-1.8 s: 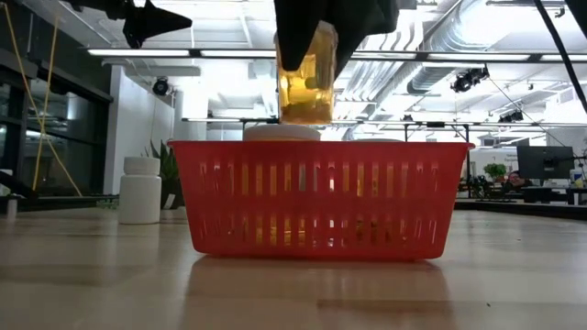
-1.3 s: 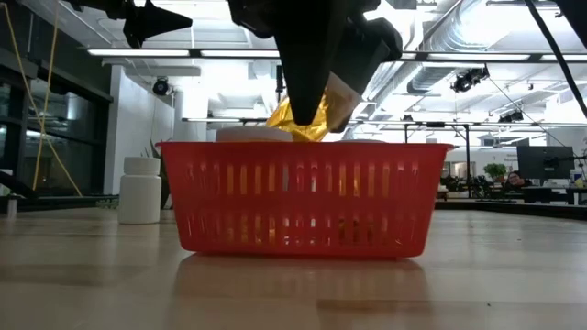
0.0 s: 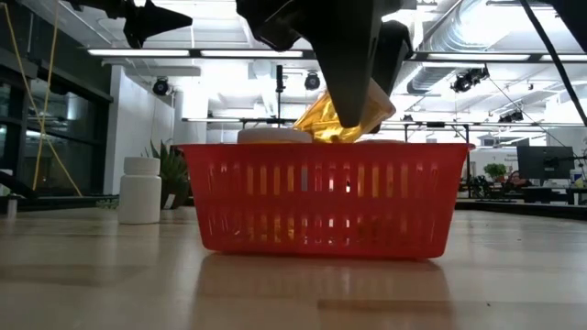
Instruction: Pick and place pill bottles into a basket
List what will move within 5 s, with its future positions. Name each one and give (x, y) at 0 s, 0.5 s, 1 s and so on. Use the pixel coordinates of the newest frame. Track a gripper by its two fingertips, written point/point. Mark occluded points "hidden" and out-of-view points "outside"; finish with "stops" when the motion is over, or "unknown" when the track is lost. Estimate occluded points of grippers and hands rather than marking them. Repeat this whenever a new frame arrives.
amber pill bottle: (344, 118) (336, 124) (336, 130) (336, 152) (332, 207) stops
robot's left gripper: (193, 22)/outside (193, 22)/outside (193, 22)/outside (193, 22)/outside (193, 20)/outside (191, 19)/outside (169, 24)/outside (164, 44)/(155, 21) (161, 54)/(157, 32) (133, 109)/(123, 79) (126, 148)/(114, 127)
robot's right gripper: (357, 130)/(374, 134) (355, 128)/(372, 135) (334, 93)/(355, 108) (311, 85)/(338, 108) (260, 87)/(293, 111) (220, 107)/(255, 126) (260, 114)/(284, 124) (294, 22)/(314, 36) outside/(367, 5) outside/(407, 4) outside

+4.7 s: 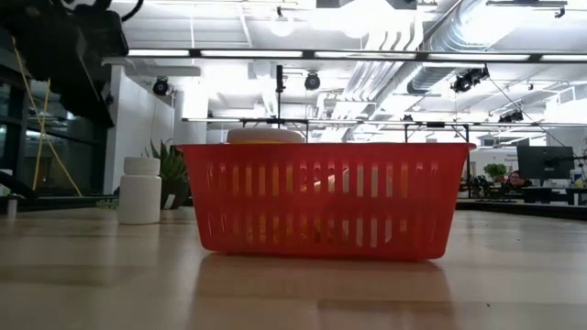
amber pill bottle: (332, 207) (332, 207) (332, 207) (332, 207) (332, 207) (332, 207) (332, 207) (332, 207) (332, 207) (332, 207) (316, 207)
white pill bottle: (140, 191) (140, 191) (140, 191) (140, 191) (139, 190) (150, 169) (211, 72) (263, 38) (347, 51) (380, 105) (371, 138)
large white-capped amber bottle: (265, 188) (265, 188) (265, 188) (265, 188) (265, 188) (265, 188) (265, 188) (265, 188) (265, 188) (265, 188) (279, 187)
robot's left gripper: (114, 131)/(101, 104) (127, 163)/(119, 144) (145, 166)/(137, 148) (153, 190)/(146, 178) (160, 193)/(154, 179) (159, 190)/(152, 178) (228, 84)/(222, 53) (280, 64)/(275, 18) (364, 72)/(362, 11) (392, 118)/(398, 72) (381, 140)/(390, 100)
robot's right gripper: outside/(403, 2) outside outside outside outside outside outside/(399, 0) outside/(398, 5) outside/(398, 4) outside/(399, 0) outside

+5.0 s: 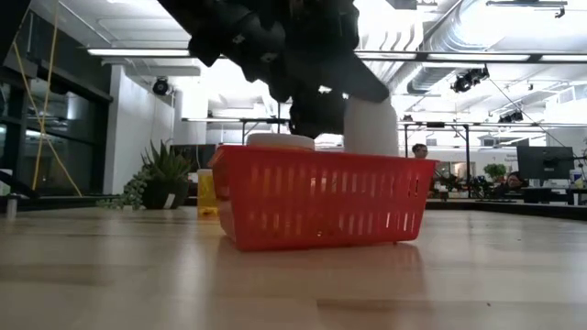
white pill bottle: (371, 138) (385, 151) stops
robot's left gripper: (381, 140)/(390, 100) (421, 72)/(433, 21) (370, 20)/outside (257, 45)/(258, 17) (208, 130)/(211, 119) (203, 146)/(207, 140) (209, 144)/(213, 141) (209, 145)/(217, 144) (219, 172)/(226, 173) (225, 179)/(236, 178) (263, 166)/(265, 161)

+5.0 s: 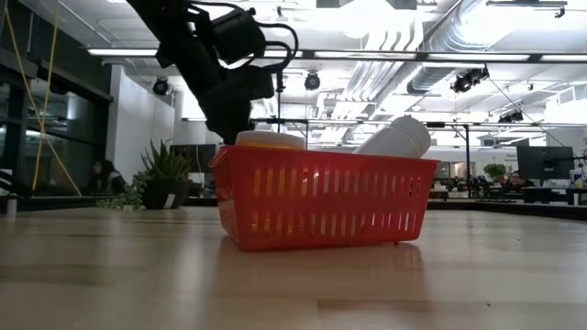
amber pill bottle: hidden hidden hidden hidden hidden hidden hidden (276, 88) (294, 69) (300, 114) (295, 113)
robot's left gripper: (263, 166)/(265, 161) (287, 176)/(273, 181) (264, 194)/(234, 194) (282, 189)/(262, 184) (297, 194)/(287, 188) (285, 199)/(277, 194) (272, 207)/(270, 200) (269, 130)/(262, 106) (302, 85)/(294, 48) (304, 143)/(298, 114) (293, 141)/(280, 104)

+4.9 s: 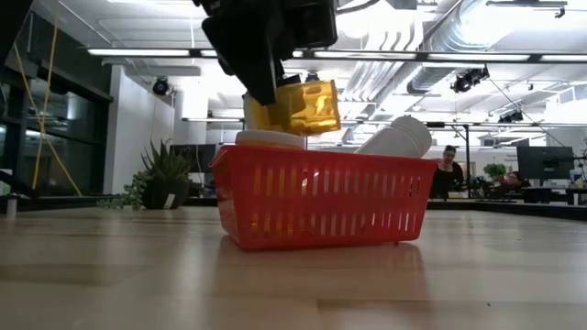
amber pill bottle: (292, 109) (308, 131) (318, 144) stops
robot's left gripper: (287, 143)/(274, 108) (308, 148)/(295, 120) (346, 88)/(346, 60) (316, 11)/outside outside outside outside outside (136, 2)/outside (134, 13)/outside (135, 13)/(133, 6)

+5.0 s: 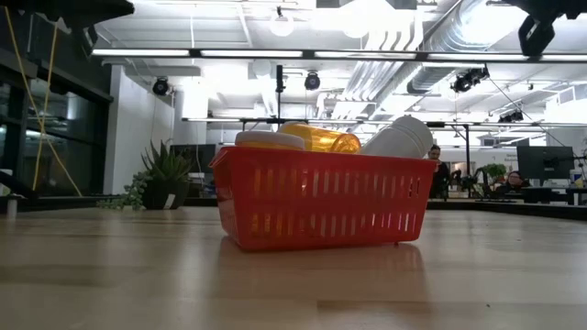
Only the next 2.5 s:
robot's left gripper: (135, 13)/(133, 6) (142, 29)/(139, 17) (143, 46)/(141, 34) (143, 58)/(142, 47) (146, 20)/(140, 8) (153, 46)/(151, 41)
robot's right gripper: outside (465, 19)/(465, 19) (455, 41)/(455, 41) (452, 49)/(452, 49) stops

